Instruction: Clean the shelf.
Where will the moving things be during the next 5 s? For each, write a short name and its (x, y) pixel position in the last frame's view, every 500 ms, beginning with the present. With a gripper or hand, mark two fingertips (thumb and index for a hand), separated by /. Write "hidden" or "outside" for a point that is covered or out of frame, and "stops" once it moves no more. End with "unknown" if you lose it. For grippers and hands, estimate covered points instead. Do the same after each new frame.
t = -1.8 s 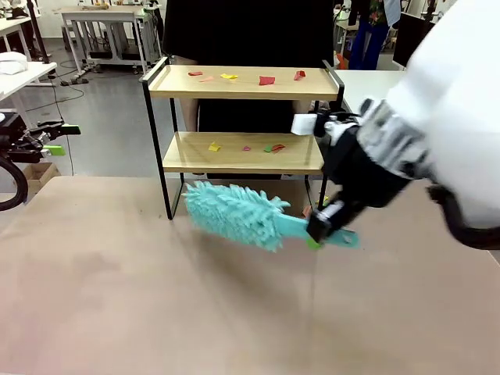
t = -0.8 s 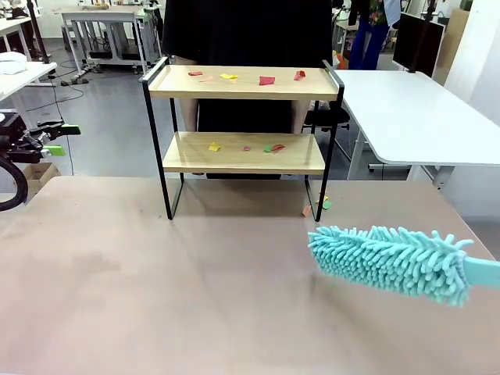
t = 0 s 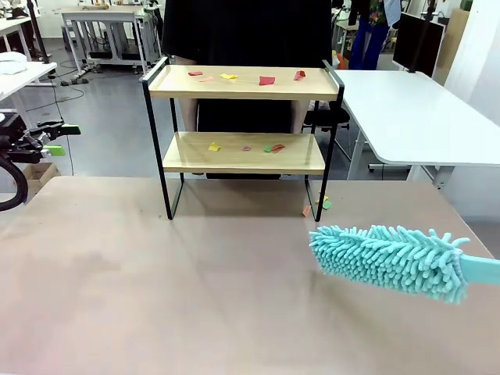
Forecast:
turquoise microfiber duster: (423, 266) (423, 266) (423, 266) (423, 266) (423, 266) (423, 266) (421, 266) (381, 251) (314, 234) (256, 205) (250, 202)
hand on the left: (200, 153)/(195, 164) (202, 152)/(198, 164) (218, 141)/(215, 150) (234, 130)/(232, 136) (234, 130)/(232, 136) (235, 130)/(233, 136) (236, 130)/(233, 136) (237, 130)/(233, 135) (227, 134)/(223, 142) (200, 153)/(195, 164) (198, 153)/(194, 164)
robot's right gripper: outside outside outside outside outside outside outside (490, 272)/(486, 276) (379, 258)/(375, 261) (303, 238)/(296, 239) (304, 240)/(297, 241)

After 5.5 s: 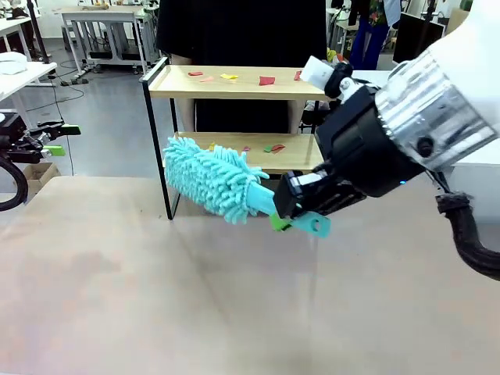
turquoise microfiber duster: (234, 189) (215, 167) (197, 155) (192, 144) (194, 132) (192, 131) (197, 134) (180, 137) (182, 137) (184, 138) (191, 138)
robot's right gripper: (280, 225)/(273, 225) (245, 207)/(238, 206) (214, 192)/(207, 190) (199, 179)/(193, 176) (193, 167)/(187, 164) (190, 168)/(184, 165) (192, 170)/(186, 167) (172, 172)/(166, 170) (167, 183)/(161, 181) (167, 184)/(161, 181) (182, 179)/(176, 177)

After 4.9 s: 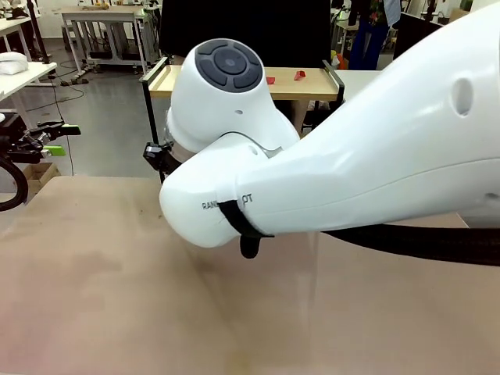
turquoise microfiber duster: (185, 138) (214, 139) (247, 141) (291, 145) (321, 147) (320, 146) (296, 147) (260, 160) (272, 207) (347, 252) (397, 250)
robot's right gripper: (176, 180)/(170, 177) (201, 183)/(196, 181) (238, 182)/(232, 180) (290, 190)/(285, 187) (326, 187)/(320, 186) (326, 189)/(320, 187) (315, 180)/(309, 179) (294, 188)/(288, 189) (323, 230)/(319, 233) (436, 284)/(433, 288) outside/(497, 272)

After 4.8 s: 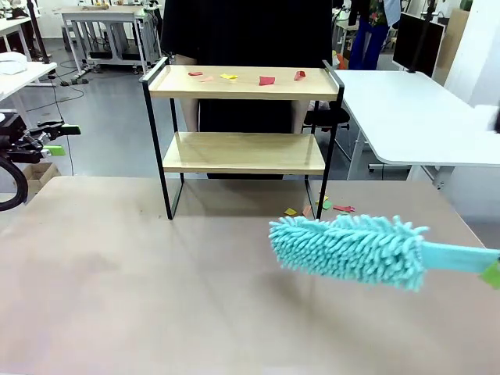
turquoise microfiber duster: (391, 253) (406, 245) (405, 246) (405, 247) (405, 247) (405, 247) (405, 247) (405, 247) (405, 247) (405, 247) (368, 226)
hand on the left: (200, 153)/(195, 164) (200, 153)/(195, 164) (200, 153)/(195, 164) (200, 153)/(195, 164) (200, 153)/(195, 164) (198, 154)/(193, 165) (195, 154)/(190, 165) (191, 156)/(187, 168) (187, 159)/(183, 172) (188, 159)/(186, 172) (192, 159)/(190, 172)
hand on the right: (289, 154)/(293, 165) (289, 154)/(293, 165) (289, 154)/(293, 165) (281, 122)/(283, 132) (262, 41)/(259, 52) (255, 34)/(255, 47) (250, 50)/(252, 63) (248, 56)/(252, 69) stops
robot's right gripper: (490, 276)/(486, 280) outside/(496, 272) (498, 271)/(495, 274) (498, 271)/(495, 274) (498, 271)/(495, 274) (498, 271)/(495, 274) (498, 271)/(495, 274) (498, 271)/(495, 274) (498, 271)/(495, 274) (498, 271)/(495, 274) (480, 246)/(479, 249)

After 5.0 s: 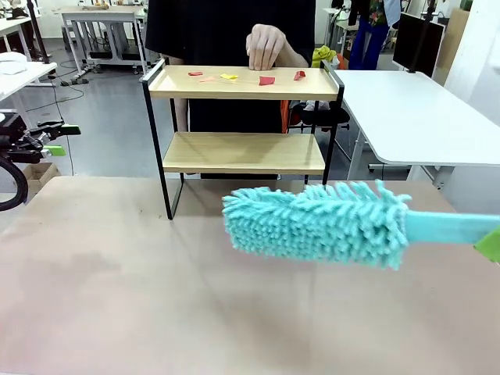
turquoise microfiber duster: (368, 226) (286, 145) (204, 65) (137, 0) (132, 2) (146, 15) (175, 38) (164, 52) (161, 56) (159, 60) (163, 62)
hand on the right: (248, 55)/(252, 69) (261, 91)/(265, 103) (274, 126)/(278, 137) (285, 154)/(288, 165) stops
robot's right gripper: (480, 246)/(479, 249) (375, 147)/(372, 145) (219, 51)/(209, 44) (151, 16)/(140, 10) (145, 15)/(134, 8) (156, 42)/(147, 37) (172, 52)/(164, 48) (153, 65)/(145, 62) (138, 66)/(130, 63) (142, 76)/(135, 74) (143, 77)/(135, 75)

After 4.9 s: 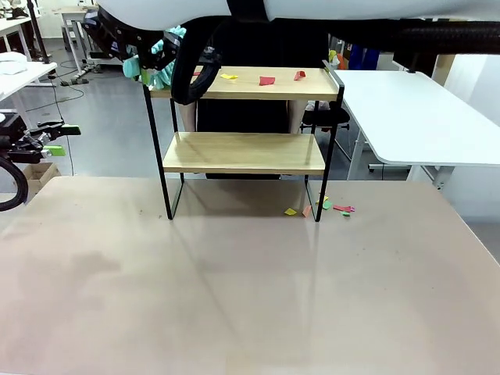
turquoise microfiber duster: (159, 62) (178, 64) (225, 67) (277, 70) (322, 71) (329, 68) (333, 62) (335, 42) (298, 41) (251, 74) (234, 100)
small red paper scrap: (195, 73) hidden hidden hidden hidden (299, 160) stops
long yellow paper scrap: (229, 77) hidden hidden hidden hidden (294, 150) stops
square red paper scrap: (267, 80) (267, 80) (269, 80) hidden hidden hidden hidden (369, 148) (329, 201) (303, 236) (303, 236)
folded red paper scrap: (300, 75) (300, 75) hidden hidden hidden (362, 266) stops
robot's right gripper: (143, 77)/(135, 74) (167, 82)/(160, 80) (212, 89)/(205, 87) (271, 100)/(264, 98) (338, 99)/(331, 98) (349, 90)/(341, 89) (347, 89)/(339, 88) (365, 61)/(357, 60) (338, 65)/(331, 63) (329, 89)/(325, 88) (343, 141)/(341, 142)

